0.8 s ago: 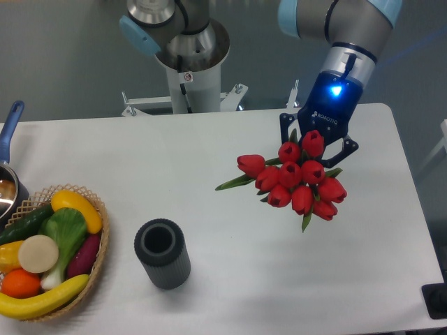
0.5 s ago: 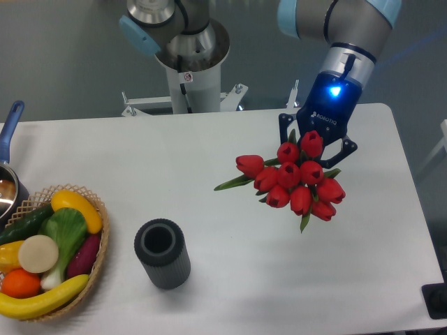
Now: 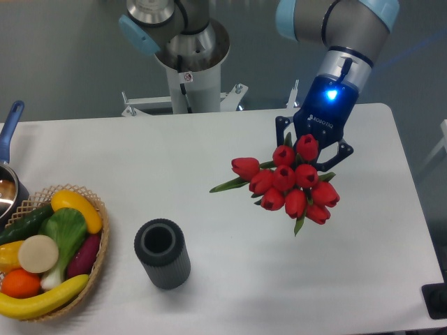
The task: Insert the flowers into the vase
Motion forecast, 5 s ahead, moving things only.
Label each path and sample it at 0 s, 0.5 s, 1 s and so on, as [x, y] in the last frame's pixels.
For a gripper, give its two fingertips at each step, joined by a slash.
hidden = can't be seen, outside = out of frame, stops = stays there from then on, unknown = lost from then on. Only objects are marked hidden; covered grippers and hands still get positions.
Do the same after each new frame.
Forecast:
red tulip bouquet: [288, 181] [242, 186] [195, 191] [164, 152] [148, 168] [137, 184] [136, 198] [139, 212] [142, 224] [144, 231] [151, 231]
gripper: [299, 189]/[282, 181] [272, 207]/[256, 198] [212, 214]/[197, 201] [171, 186]/[159, 170] [147, 207]/[137, 190] [145, 219]/[135, 201] [140, 228]/[131, 210] [140, 234]/[132, 218] [145, 244]/[137, 228] [148, 251]/[140, 235] [149, 253]/[140, 235]

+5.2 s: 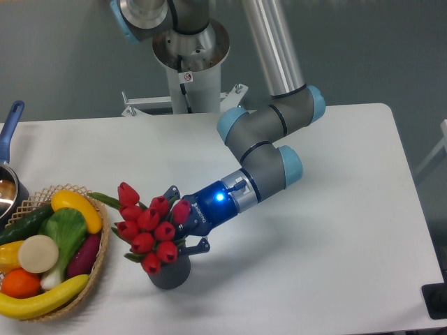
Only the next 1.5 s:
gripper: [152, 255]/[140, 232] [165, 260]/[143, 219] [184, 253]/[158, 215] [268, 200]/[230, 176]

